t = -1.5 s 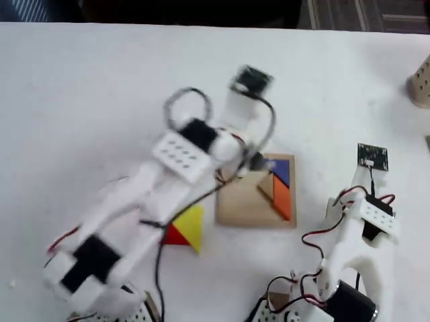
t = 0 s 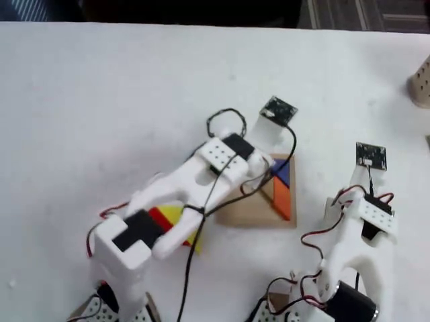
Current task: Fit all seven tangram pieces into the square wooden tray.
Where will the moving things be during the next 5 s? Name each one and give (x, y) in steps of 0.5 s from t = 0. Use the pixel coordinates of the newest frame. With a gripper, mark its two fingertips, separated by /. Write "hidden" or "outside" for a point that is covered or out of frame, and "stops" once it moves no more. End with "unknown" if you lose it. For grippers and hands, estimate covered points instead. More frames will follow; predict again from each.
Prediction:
green square piece: hidden hidden hidden hidden (247, 176) hidden hidden (257, 175) (260, 187) hidden hidden
small brown triangle piece: (267, 187) (267, 187) (267, 187) (267, 187) (267, 187) (267, 187) (267, 187) (267, 187) (263, 205) (263, 205) hidden
left gripper: (257, 182)/(238, 170) (259, 183)/(240, 170) (262, 184)/(242, 170) (252, 178)/(236, 168) (242, 175)/(234, 168) (248, 179)/(241, 174) (246, 175)/(239, 170) (245, 170)/(237, 166) (254, 180)/(247, 174) (261, 203)/(253, 198) (267, 204)/(260, 198)

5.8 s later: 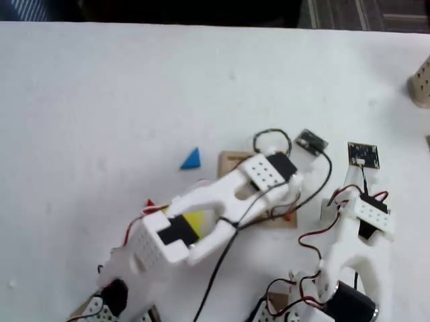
small brown triangle piece: hidden hidden hidden (270, 199) hidden hidden hidden (271, 187) (271, 187) (270, 189) (269, 198)
left gripper: (277, 205)/(270, 199) (274, 201)/(267, 195) (271, 197)/(265, 191) (269, 193)/(262, 187) (268, 201)/(262, 195) (269, 207)/(262, 201) (272, 204)/(265, 198) (252, 172)/(245, 167) (249, 165)/(242, 161) (255, 170)/(248, 166) (259, 176)/(251, 171)

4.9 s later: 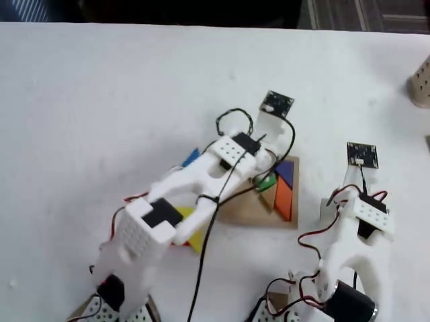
left gripper: (259, 175)/(252, 170) (256, 178)/(248, 174) (249, 180)/(240, 175) (230, 172)/(217, 167) (211, 164)/(193, 159) (202, 165)/(182, 158) (199, 168)/(179, 160) (196, 166)/(176, 158) (194, 163)/(175, 153) (193, 168)/(177, 153) (192, 169)/(181, 153)

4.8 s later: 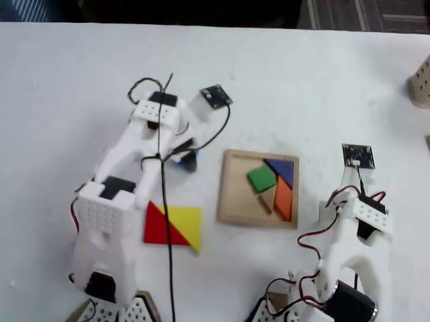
small blue triangle piece: (189, 158) (190, 159) (190, 159) (190, 159) hidden hidden hidden hidden (243, 188) stops
left gripper: (192, 170)/(179, 153) (192, 167)/(183, 153) (193, 166)/(185, 153) (194, 165)/(186, 154) (205, 168)/(197, 158) (224, 175)/(215, 164) (242, 181)/(233, 171) (249, 185)/(237, 173) (248, 186)/(233, 171) (220, 171)/(201, 155) (193, 158)/(171, 144)
right gripper: (322, 221)/(330, 223) (322, 221)/(330, 223) (322, 221)/(330, 223) (322, 221)/(330, 223) (322, 221)/(330, 223) (322, 220)/(330, 223) (322, 220)/(330, 223) (322, 220)/(330, 223) (322, 220)/(330, 223) (321, 220)/(329, 222) (309, 217)/(317, 219)

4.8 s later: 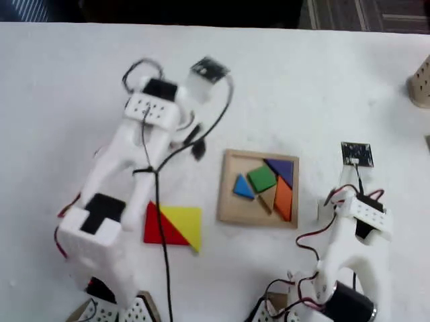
small blue triangle piece: (243, 188) (242, 188) (241, 188) (240, 187) (239, 186) (239, 186) (239, 186) (239, 174) (239, 169) stops
small brown triangle piece: (267, 199) hidden hidden hidden hidden (270, 203) (269, 208) stops
left gripper: (199, 160)/(177, 144) (185, 155)/(163, 144) (171, 150)/(149, 144) (163, 147)/(141, 144) stops
right gripper: (320, 219)/(329, 222) (291, 213)/(299, 214) (262, 206)/(270, 205) (244, 199)/(251, 196) (247, 196)/(254, 193) (262, 206)/(269, 203) (255, 211)/(262, 207) (241, 199)/(249, 196) (249, 182)/(256, 179) (255, 182)/(263, 179) (248, 191)/(256, 188)

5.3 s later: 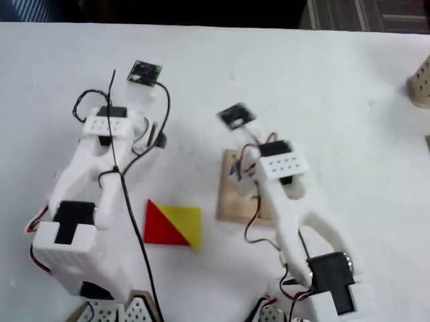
small blue triangle piece: (240, 169) (242, 163) (243, 160) (243, 160) (243, 160) (243, 160) (243, 160) (243, 159) (245, 158) (247, 157) (248, 156)
small brown triangle piece: (266, 209) (264, 207) (263, 205) (263, 205) (263, 205) (263, 205) (263, 205) (260, 205) stops
right gripper: (244, 196)/(251, 193) (246, 181)/(253, 178) (247, 173)/(255, 170) (249, 171)/(257, 169) (250, 171)/(258, 168) (251, 176)/(259, 173) (259, 175)/(267, 172) (254, 181)/(262, 178) (250, 178)/(258, 175) (256, 172)/(263, 170) (259, 180)/(267, 177)

